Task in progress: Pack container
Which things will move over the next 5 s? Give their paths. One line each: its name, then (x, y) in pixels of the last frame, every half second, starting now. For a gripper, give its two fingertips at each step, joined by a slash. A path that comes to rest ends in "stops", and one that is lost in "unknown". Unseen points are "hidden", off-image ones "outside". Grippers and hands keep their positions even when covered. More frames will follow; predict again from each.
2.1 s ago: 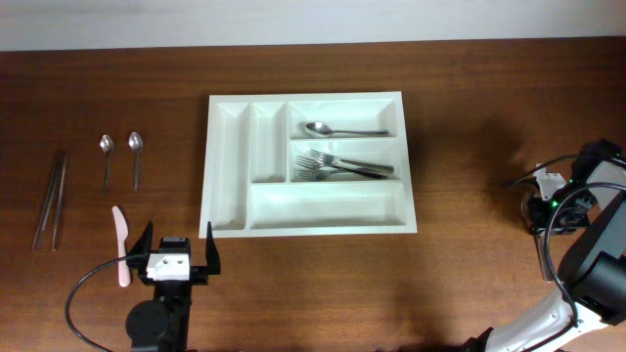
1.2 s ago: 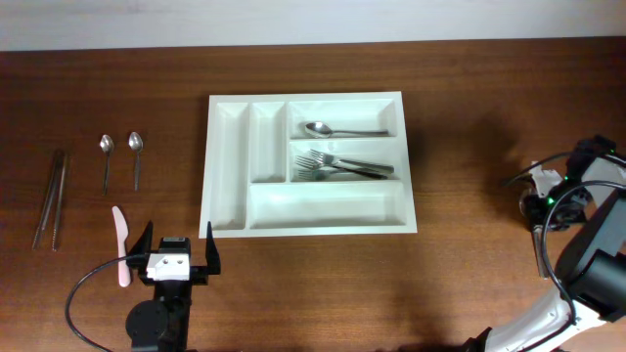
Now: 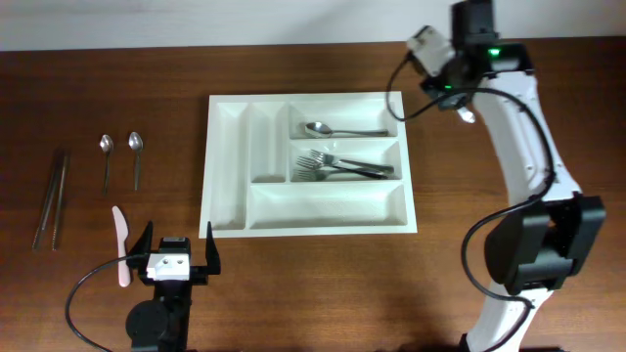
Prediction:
large metal spoon: (444, 93) hidden hidden hidden (356, 118) (342, 122) stops
robot's right gripper: (433, 80)/(434, 80) (379, 64)/(380, 64) (358, 85)/(358, 85) (361, 106)/(361, 106) (355, 108)/(355, 108) (338, 128)/(338, 127) (340, 133)/(341, 121) (344, 126)/(359, 87) (447, 62)/(498, 37) (557, 88)/(622, 93) (542, 143)/(592, 159)

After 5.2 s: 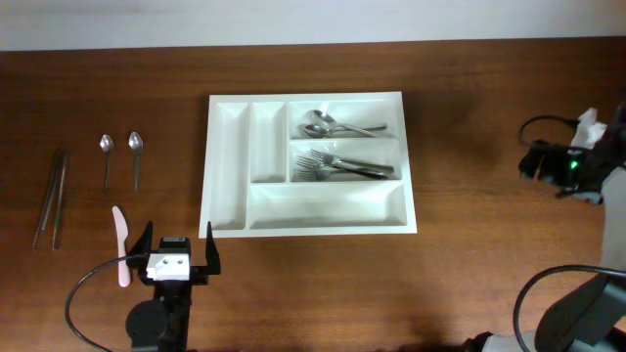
robot's left gripper: (152, 224)/(206, 224) (152, 224)/(206, 224) (152, 224)/(206, 224) (130, 240)/(186, 233) (105, 216)/(161, 206) (58, 199)/(116, 185) (10, 202)/(75, 192) outside/(53, 165) (7, 178)/(64, 176) (21, 190)/(72, 188) (19, 186)/(70, 186)
robot's right gripper: (522, 165)/(568, 181) (504, 205)/(548, 222) stops

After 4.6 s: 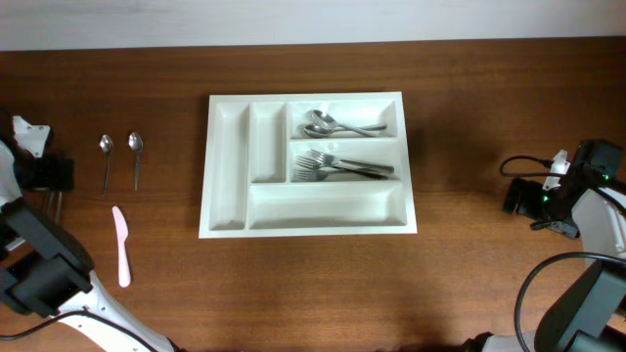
metal tongs: (53, 198) (53, 198) (53, 198) (53, 198) (53, 198) (53, 198) (55, 198) (52, 196) (50, 192) (55, 152) (162, 123)
robot's left gripper: (20, 187)/(71, 186) (17, 188)/(68, 187) (31, 208)/(77, 203) (34, 205)/(80, 200) (34, 205)/(80, 201) (40, 209)/(84, 204) (44, 208)/(80, 204) (53, 200)/(57, 200) (53, 199)/(55, 199) (55, 159)/(57, 159) (150, 117)/(152, 118)

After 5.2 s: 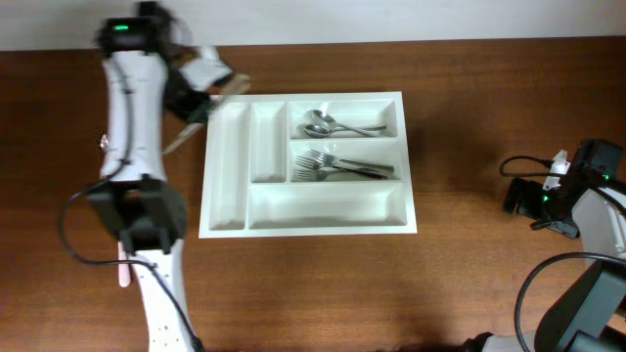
metal tongs: (207, 112) (309, 143) (316, 144) (322, 171) (322, 191) (329, 191) (329, 196) (328, 205) stops
robot's left gripper: (210, 119)/(212, 121) (306, 146)/(307, 148) (312, 149)/(314, 151) (316, 181)/(318, 183) (320, 193)/(321, 195) (324, 198)/(324, 200) (324, 198)/(325, 200) (323, 208)/(324, 210) (323, 206)/(324, 211) (322, 203)/(324, 214) (325, 196)/(327, 208)

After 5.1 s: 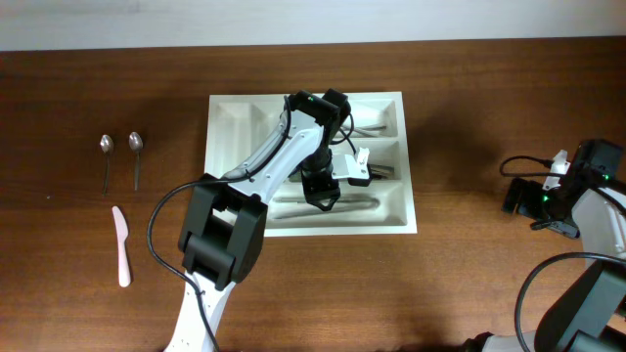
robot's left gripper: (325, 194)/(328, 210) (321, 192)/(324, 208) (289, 113)/(308, 145) (148, 125)/(198, 128) (142, 171)/(194, 168) (115, 240)/(166, 224) (98, 228)/(150, 215) (90, 240)/(141, 226) (100, 240)/(148, 230) (108, 252)/(153, 239) (109, 260)/(153, 245)

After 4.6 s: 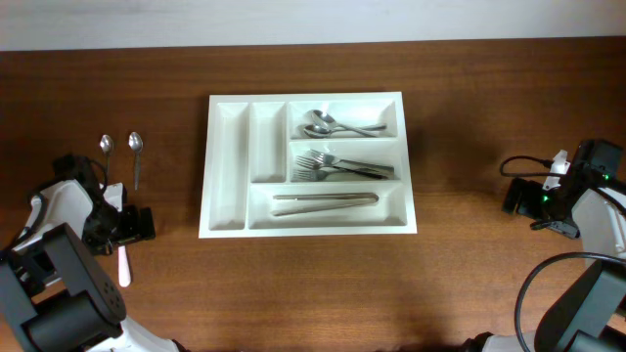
pale pink plastic knife: (121, 245) (121, 245) (121, 245) (121, 245) (121, 245) (126, 247) (129, 247) (130, 239) (134, 200) (180, 151) (232, 119)
robot's left gripper: (108, 252)/(153, 239) (109, 259)/(153, 245) (112, 256)/(149, 244) (115, 253)/(145, 244) (121, 251)/(139, 246) (125, 256)/(138, 252) (129, 256)/(134, 255) (129, 256)/(133, 255) (120, 222)/(124, 221) (177, 151)/(180, 150) (250, 113)/(254, 113)

